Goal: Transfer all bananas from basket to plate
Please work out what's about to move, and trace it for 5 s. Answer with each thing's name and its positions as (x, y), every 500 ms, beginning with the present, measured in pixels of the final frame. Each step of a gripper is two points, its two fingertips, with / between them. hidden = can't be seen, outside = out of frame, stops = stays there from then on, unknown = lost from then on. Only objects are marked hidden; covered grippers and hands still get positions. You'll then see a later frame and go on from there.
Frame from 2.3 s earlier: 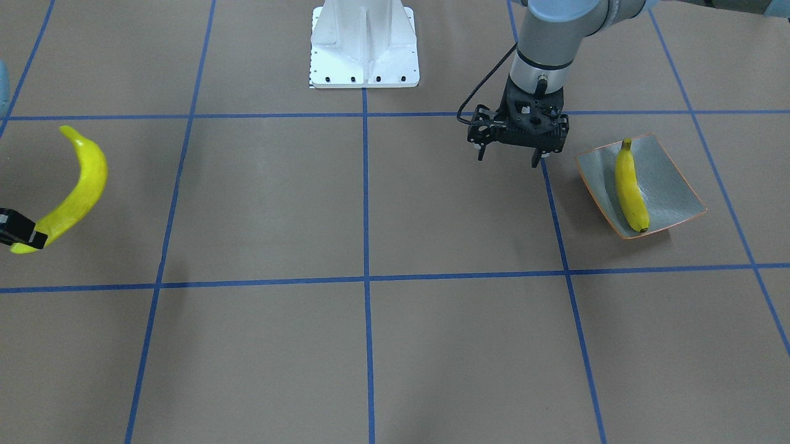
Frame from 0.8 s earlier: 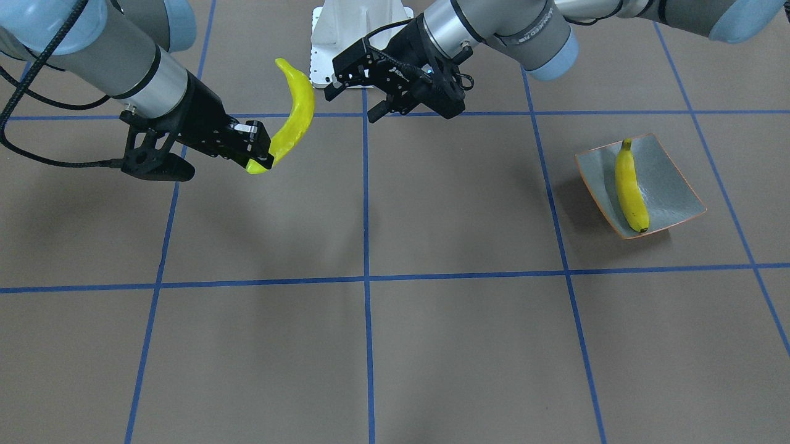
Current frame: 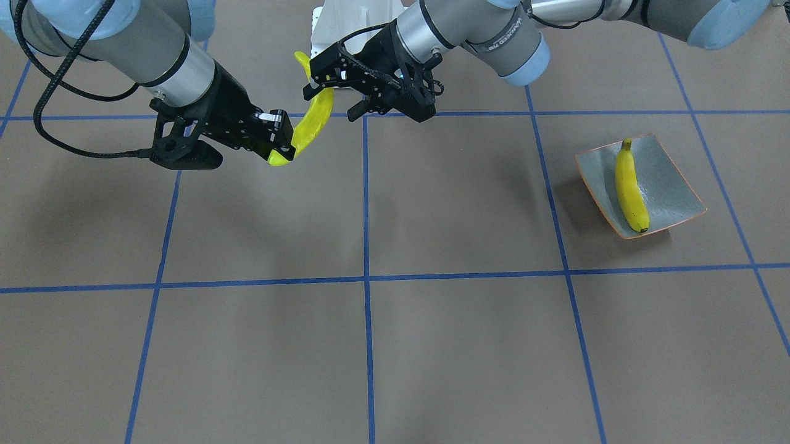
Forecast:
yellow banana: (314, 116) (314, 116) (314, 116) (315, 116) (317, 117) (318, 118) (344, 136) (384, 164) (455, 175) (541, 178) (627, 181)
robot's left gripper: (346, 117)/(305, 96) (340, 111)/(300, 90) (338, 109)/(298, 89) (336, 112)/(299, 94) (326, 111)/(304, 100) (324, 110)/(307, 103) (327, 114)/(310, 108) (365, 146)/(350, 145) (467, 167)/(456, 169) (561, 164)/(551, 167) (639, 164)/(629, 166)
robot's right gripper: (291, 155)/(273, 155) (292, 155)/(273, 156) (292, 155)/(273, 155) (293, 154)/(274, 155) (295, 154)/(277, 154) (303, 151)/(274, 153) (306, 147)/(261, 152) (265, 168)/(219, 168) (218, 199)/(173, 194) (204, 213)/(159, 206) (186, 220)/(139, 215)

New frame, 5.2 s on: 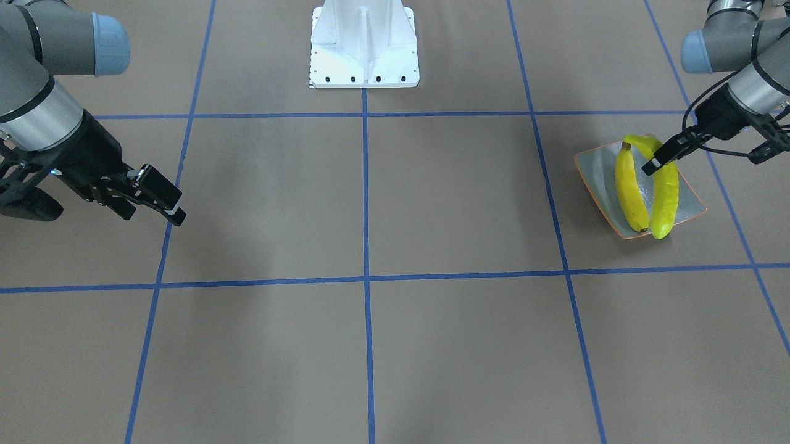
robot's left gripper: (655, 170)/(645, 174) (664, 176)/(655, 181) (668, 169)/(659, 173) (675, 157)/(657, 163) (690, 174)/(673, 181) (702, 208)/(682, 217) (692, 233)/(667, 245) (657, 235)/(628, 244) (623, 234)/(586, 236) (628, 221)/(575, 221) (608, 213)/(556, 212)
robot's right gripper: (182, 221)/(135, 216) (178, 221)/(132, 216) (171, 223)/(124, 219) (154, 227)/(107, 222) (91, 233)/(40, 230) outside outside outside outside outside outside

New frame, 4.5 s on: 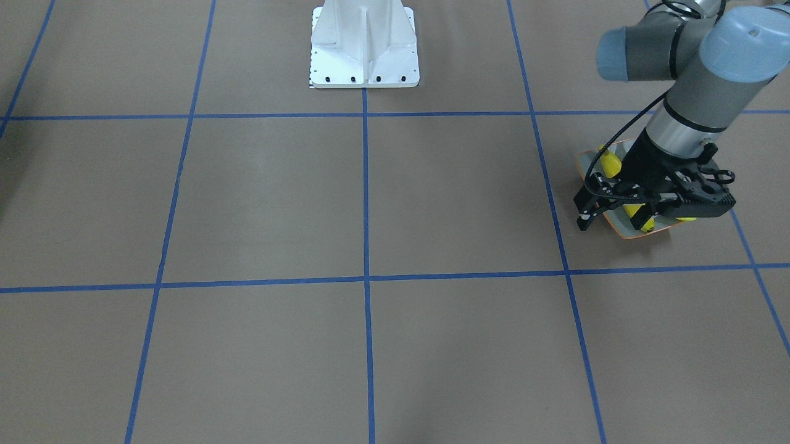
large yellow banana: hidden hidden hidden hidden hidden hidden hidden hidden (175, 180) (207, 170) (266, 151)
robot's left gripper: (627, 220)/(575, 220) (608, 213)/(556, 212) (606, 213)/(553, 211) (604, 212)/(552, 210) (604, 210)/(551, 207) (603, 209)/(551, 207) (579, 204)/(529, 199) (492, 182)/(451, 173) (448, 160)/(414, 149) (422, 142)/(392, 133) (400, 129)/(373, 117)
robot's right gripper: outside outside outside outside outside outside outside outside (91, 251)/(71, 243) (230, 215)/(213, 207) (290, 194)/(273, 188)

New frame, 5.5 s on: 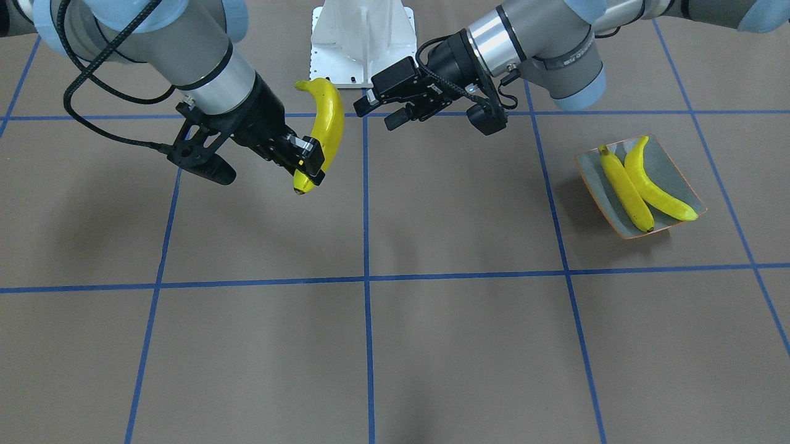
large yellow banana: (325, 132) (332, 130) (337, 128) (337, 128) (338, 126) (340, 128) (356, 138) (379, 150) (447, 153) (539, 151) (604, 155)
robot's left gripper: (384, 126)/(356, 112) (370, 122)/(340, 107) (360, 114)/(330, 99) (353, 111)/(326, 98) (345, 109)/(321, 98) (339, 112)/(325, 105) (342, 115)/(328, 109) (366, 132)/(354, 127) (450, 148)/(441, 147) (546, 143)/(542, 142) (599, 142)/(598, 142)
robot's right gripper: (319, 179)/(303, 174) (332, 172)/(315, 168) (333, 172)/(316, 167) (334, 171)/(318, 166) (336, 169)/(319, 165) (335, 169)/(318, 165) (348, 165)/(307, 158) (328, 177)/(286, 167) (296, 197)/(255, 185) (275, 211)/(234, 200) (268, 217)/(227, 205)

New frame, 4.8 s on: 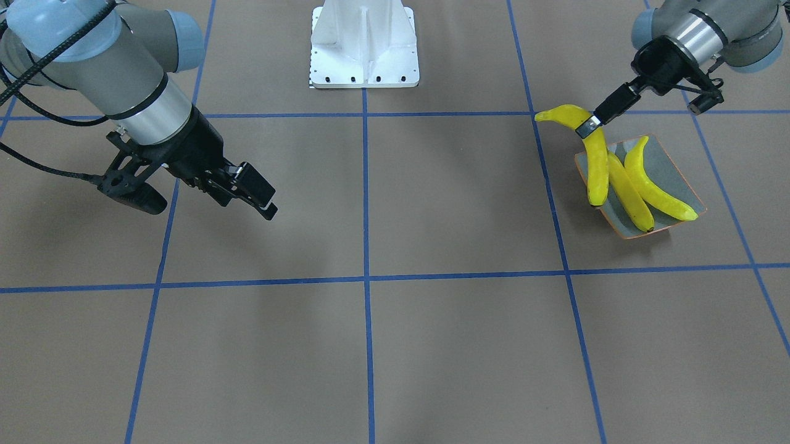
large yellow banana: (592, 149) (620, 163) (641, 172) (660, 178) (664, 185) (660, 192) (656, 200) stops
robot's left gripper: (582, 137)/(580, 137) (614, 154)/(613, 154) (623, 160)/(623, 161) (645, 169)/(646, 170) (650, 172)/(652, 174) (652, 168)/(654, 169) (654, 157)/(658, 159) (671, 177)/(677, 183) (694, 212)/(692, 221) (686, 241)/(664, 248) (656, 241)/(627, 244)
robot's right gripper: (271, 215)/(230, 203) (267, 217)/(226, 205) (268, 216)/(226, 204) (267, 217)/(226, 205) (268, 217)/(227, 205) (268, 216)/(227, 204) (268, 216)/(227, 204) (245, 221)/(202, 211) (150, 241)/(101, 235) outside outside

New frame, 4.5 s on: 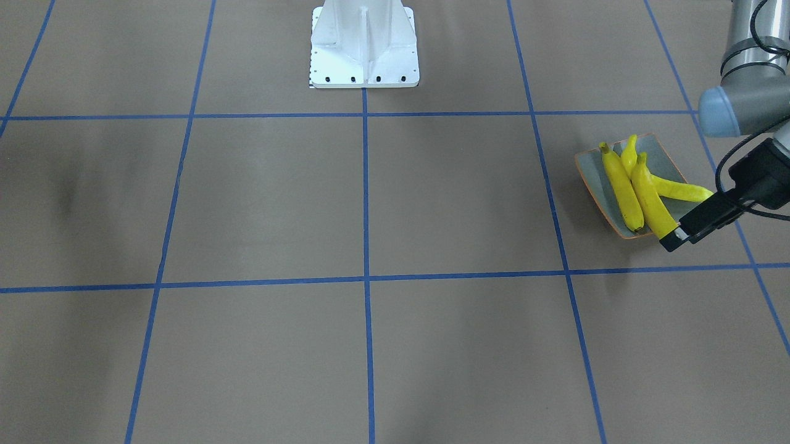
robot's left gripper: (686, 242)/(663, 248) (655, 241)/(626, 244) (633, 238)/(602, 239) (617, 235)/(584, 235) (614, 235)/(581, 235) (608, 235)/(575, 234) (606, 234)/(573, 234) (604, 234)/(571, 233) (600, 233)/(567, 232) stops

